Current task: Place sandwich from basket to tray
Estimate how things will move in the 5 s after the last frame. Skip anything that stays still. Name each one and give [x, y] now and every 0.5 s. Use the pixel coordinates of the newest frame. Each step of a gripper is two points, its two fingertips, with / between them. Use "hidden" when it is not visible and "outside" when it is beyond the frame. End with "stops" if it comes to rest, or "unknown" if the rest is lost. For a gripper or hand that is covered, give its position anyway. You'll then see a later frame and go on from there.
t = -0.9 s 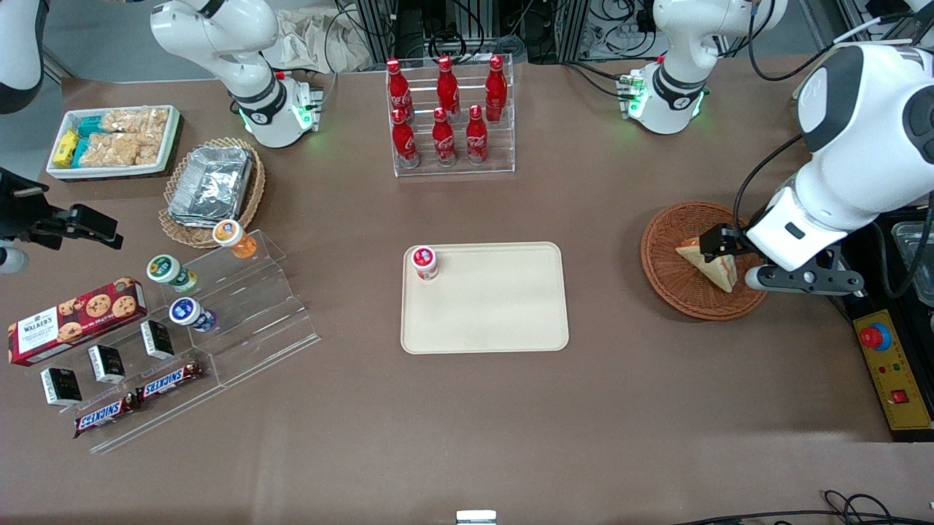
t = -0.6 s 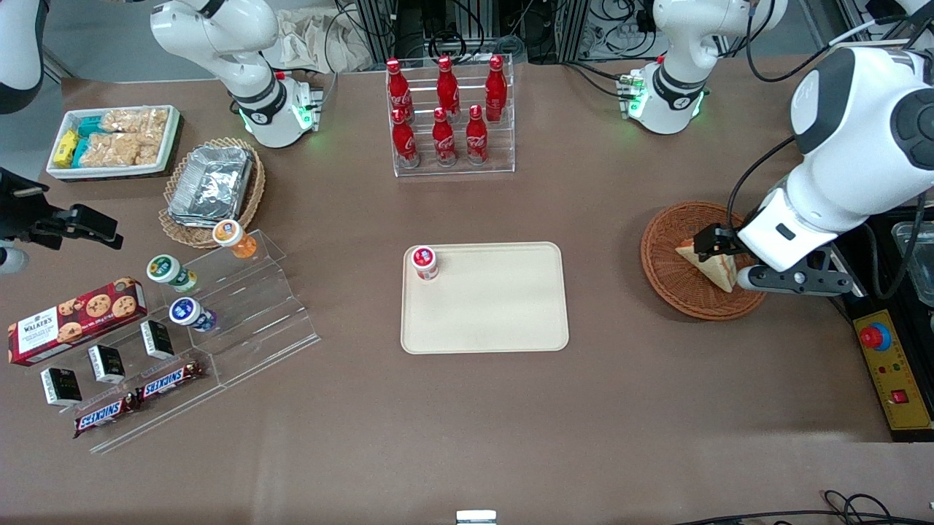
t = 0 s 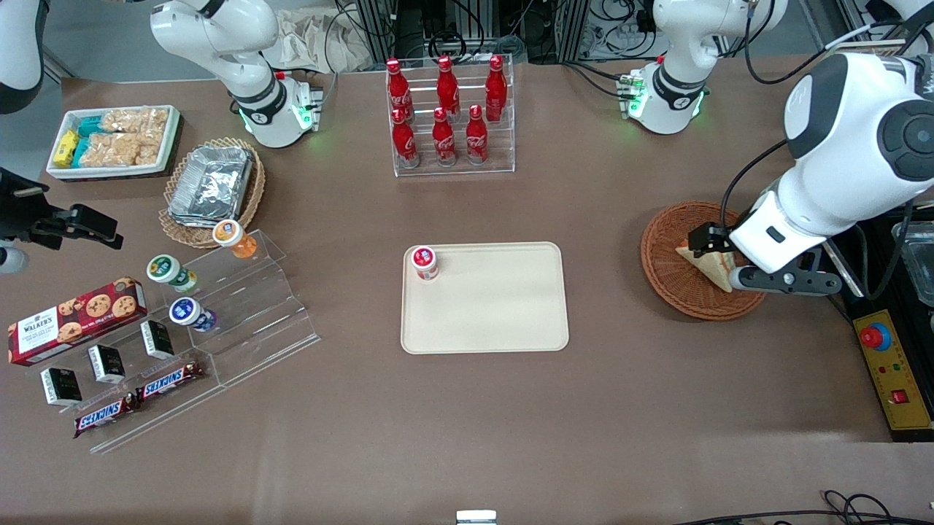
wrapped triangular sandwich: [711, 258] [711, 258] [711, 258] [711, 258] [711, 258] [711, 258] [711, 258] [711, 258] [712, 257] [720, 252] [735, 240]
gripper: [697, 254]/[751, 258] [699, 253]/[753, 257] [700, 247]/[754, 250] [723, 213]/[775, 212] [735, 223]/[776, 204] [719, 243]/[745, 213] [705, 251]/[727, 222] [704, 258]/[724, 229] [704, 259]/[714, 245] [712, 257]/[721, 245] [726, 239]/[736, 229]

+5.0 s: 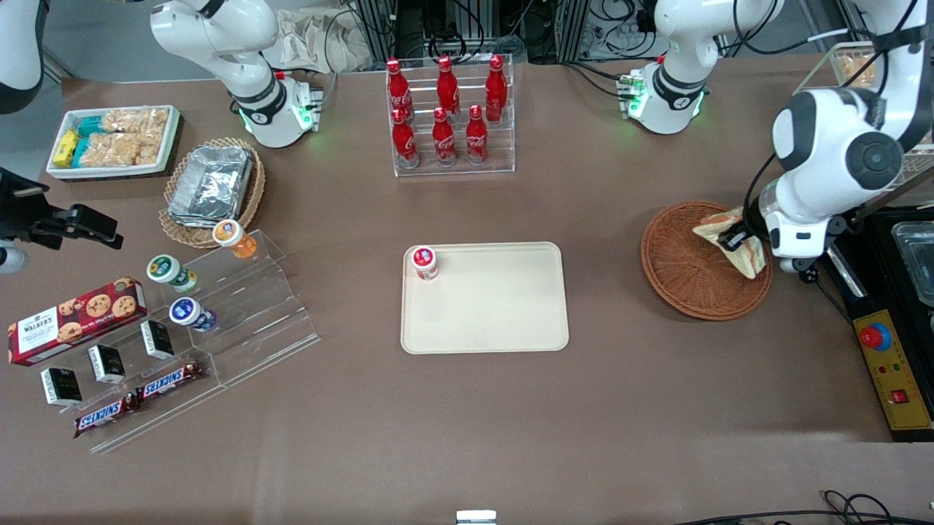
wrapped triangular sandwich: [734, 241] [735, 236] [664, 252] [595, 271] [562, 293] hidden hidden hidden hidden [544, 295] [544, 295]
gripper: [724, 240]/[734, 230] [731, 227]/[745, 218] [661, 226]/[678, 222] [586, 251]/[602, 249] [553, 282]/[568, 280] [540, 287]/[555, 286] [538, 286]/[555, 285] [529, 290]/[564, 287] [547, 289]/[590, 283] [612, 275]/[663, 268] [712, 268]/[768, 264]

